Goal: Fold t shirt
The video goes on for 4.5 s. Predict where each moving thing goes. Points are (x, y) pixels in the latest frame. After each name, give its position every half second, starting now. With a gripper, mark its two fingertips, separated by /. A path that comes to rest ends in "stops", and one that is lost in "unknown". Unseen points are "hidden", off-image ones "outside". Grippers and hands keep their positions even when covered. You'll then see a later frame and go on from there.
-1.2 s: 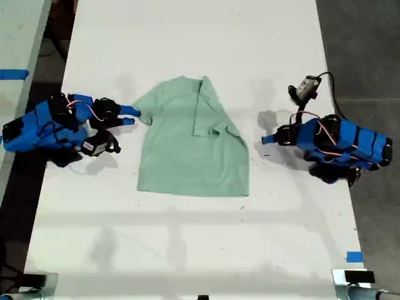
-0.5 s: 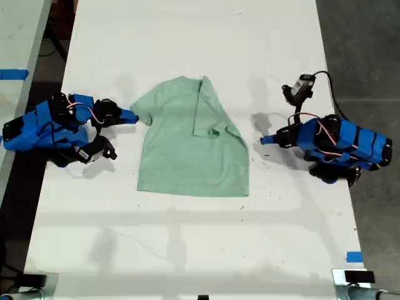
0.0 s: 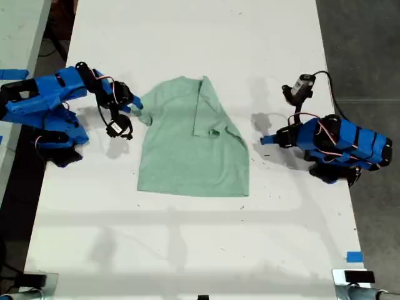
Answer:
mint green t-shirt: (191, 142) (191, 142) (191, 143) (192, 143) (193, 146) (194, 150) stops
left gripper: (142, 107)/(129, 112) (142, 106)/(134, 109) (153, 100)/(147, 103) (163, 94)/(160, 97) (184, 110)/(181, 113) (204, 130)/(198, 132) (187, 122)/(178, 126) (148, 120)/(146, 123) (138, 119)/(136, 121) (136, 114)/(135, 117)

